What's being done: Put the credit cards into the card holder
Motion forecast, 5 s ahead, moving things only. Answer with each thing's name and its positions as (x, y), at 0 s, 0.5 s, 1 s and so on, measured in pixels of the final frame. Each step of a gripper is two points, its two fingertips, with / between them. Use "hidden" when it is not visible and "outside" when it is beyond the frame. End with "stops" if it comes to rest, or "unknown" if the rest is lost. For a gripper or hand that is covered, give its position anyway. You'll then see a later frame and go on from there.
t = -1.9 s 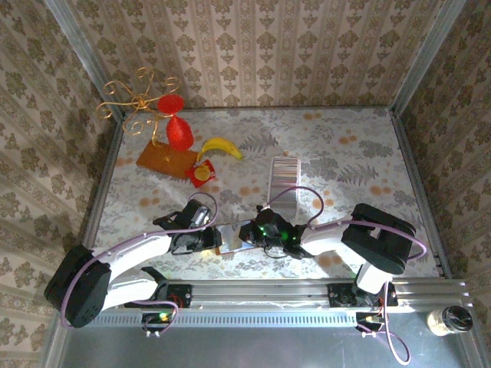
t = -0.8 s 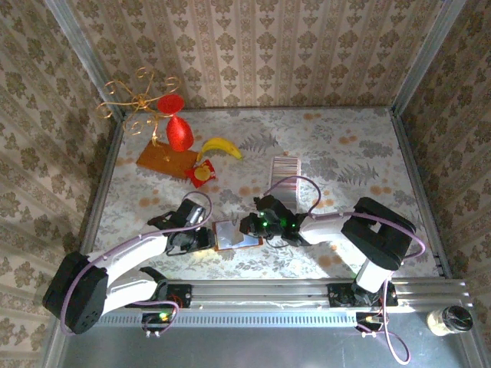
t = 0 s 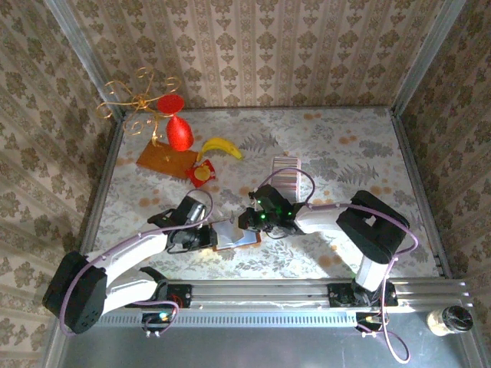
robot's right gripper: (239, 225)/(239, 225) (239, 224)/(239, 224) (237, 227)/(237, 227) (238, 230)/(238, 230) (233, 230)/(233, 230) (233, 231)/(239, 232) (237, 232)/(241, 232) (232, 232)/(233, 232) (231, 233)/(235, 233) (247, 238)/(256, 238) (240, 235)/(251, 235)

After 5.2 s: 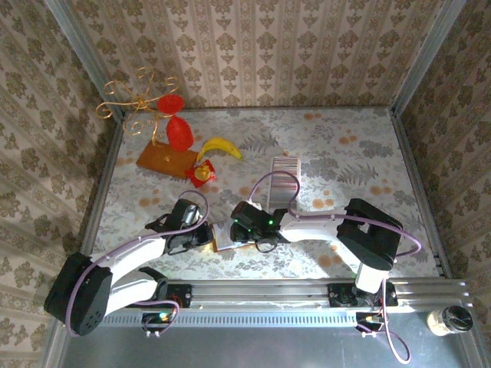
brown card holder with clear sleeves: (235, 234) (235, 234) (234, 234) (234, 234) (235, 234) (235, 234) (235, 234) (239, 235) (240, 240) (242, 246) (244, 250)
gold credit card: (229, 233) (223, 233) hidden hidden (262, 189) (274, 210) hidden hidden hidden hidden (281, 205)
robot's left gripper: (210, 236)/(212, 236) (210, 236)/(212, 235) (202, 240)/(206, 238) (175, 238)/(185, 232) (188, 233)/(199, 225) (203, 233)/(216, 228) (207, 237)/(218, 233) (214, 234)/(222, 233) (214, 237)/(222, 236) (218, 242)/(226, 242) (218, 247)/(227, 247)
robot's right gripper: (236, 234)/(247, 235) (223, 234)/(233, 235) (216, 235)/(225, 237) (204, 238)/(212, 239) (240, 197)/(247, 193) (273, 209)/(278, 191) (280, 216)/(281, 197) (281, 210)/(280, 200) (281, 207)/(281, 202) (282, 204)/(282, 202) (282, 209)/(282, 209)

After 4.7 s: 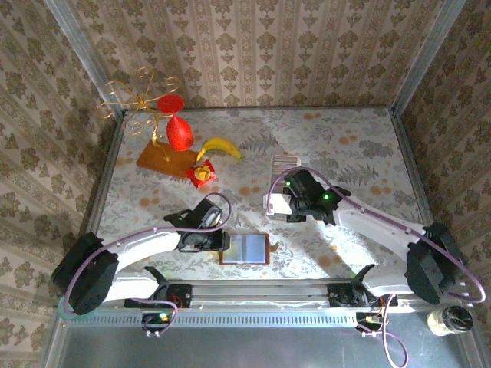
gold credit card: hidden (281, 205) (269, 222) (256, 239) (248, 245) (246, 243) (245, 243) (245, 244) (245, 243) stops
robot's left gripper: (220, 244)/(227, 244) (215, 248)/(227, 248) (213, 252)/(229, 251) (213, 252)/(225, 252) (213, 252)/(223, 252) (214, 252)/(222, 252) (215, 252)/(223, 252) (217, 252)/(224, 252) stops
robot's right gripper: (282, 206)/(282, 206) (282, 209)/(282, 209) (271, 237)/(271, 237) (260, 236)/(260, 236) (252, 242)/(252, 242) (249, 241)/(249, 241) (250, 238)/(250, 238) (250, 240)/(250, 240) (250, 237)/(250, 237) stops

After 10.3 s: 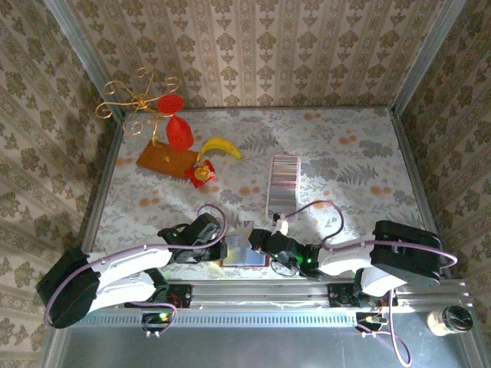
gold credit card: (245, 235) (246, 234) (247, 234) (245, 237) (243, 244) (244, 249) (243, 250) (242, 251) (244, 253) stops
robot's right gripper: (251, 233)/(251, 233) (253, 233)/(253, 233) (254, 232)/(254, 232) (252, 233)/(252, 233) (250, 242)/(251, 242) (251, 247)/(251, 247) (252, 248)/(252, 248) (249, 248)/(249, 248) (253, 251)/(253, 251) (254, 253)/(254, 253) (257, 254)/(257, 254)

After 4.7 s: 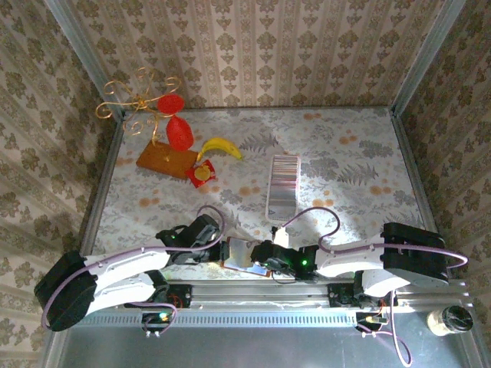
brown card holder with clear sleeves: (247, 257) (246, 256) (243, 255) (242, 252) (242, 251) (244, 252) (245, 252) (247, 250) (249, 250) (247, 245) (245, 245)
gold credit card: (245, 255) (246, 255) (245, 255) (241, 252) (240, 250) (242, 251) (240, 250) (238, 249) (239, 250) (236, 248) (235, 248)
robot's right gripper: (255, 253)/(255, 253) (257, 254)/(257, 254) (251, 253)/(251, 253) (250, 252)/(250, 252) (248, 251)/(248, 251) (255, 254)/(255, 254) (248, 252)/(248, 252) (244, 247)/(248, 248) (249, 250)/(249, 250) (243, 244)/(246, 245) (257, 240)/(266, 242)

